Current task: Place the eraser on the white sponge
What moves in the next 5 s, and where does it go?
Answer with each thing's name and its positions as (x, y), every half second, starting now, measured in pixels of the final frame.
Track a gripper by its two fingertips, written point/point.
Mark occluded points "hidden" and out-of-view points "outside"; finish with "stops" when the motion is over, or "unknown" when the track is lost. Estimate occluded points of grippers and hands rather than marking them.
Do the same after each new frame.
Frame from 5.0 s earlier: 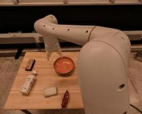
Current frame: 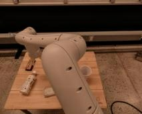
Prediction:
robot's right gripper: (33, 66)/(46, 62) (32, 66)/(44, 62) (31, 67)/(43, 63) (31, 69)/(42, 65) (30, 70)/(41, 66) (28, 69)/(40, 65) (26, 66)/(38, 63) (24, 67)/(35, 64) (23, 67)/(34, 64) (24, 67)/(33, 65) (29, 66)/(31, 65)

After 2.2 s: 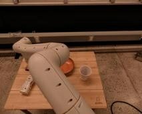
robot's right gripper: (30, 70)/(41, 67) (28, 67)/(39, 64) (26, 66)/(37, 63) (24, 67)/(35, 64) (23, 67)/(34, 64) (27, 67)/(33, 65) (30, 66)/(31, 65) (25, 68)/(35, 65) (23, 66)/(39, 62) (21, 65)/(38, 61) (20, 67)/(36, 62)

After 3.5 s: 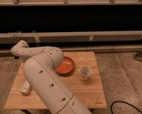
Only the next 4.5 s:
robot's right gripper: (25, 68)/(35, 65) (23, 66)/(39, 62) (21, 65)/(38, 61) (20, 67)/(36, 62) (20, 69)/(36, 63) (22, 71)/(35, 65) (26, 69)/(32, 66) (29, 67)/(30, 67) (29, 66)/(30, 66) (30, 66)/(30, 65)

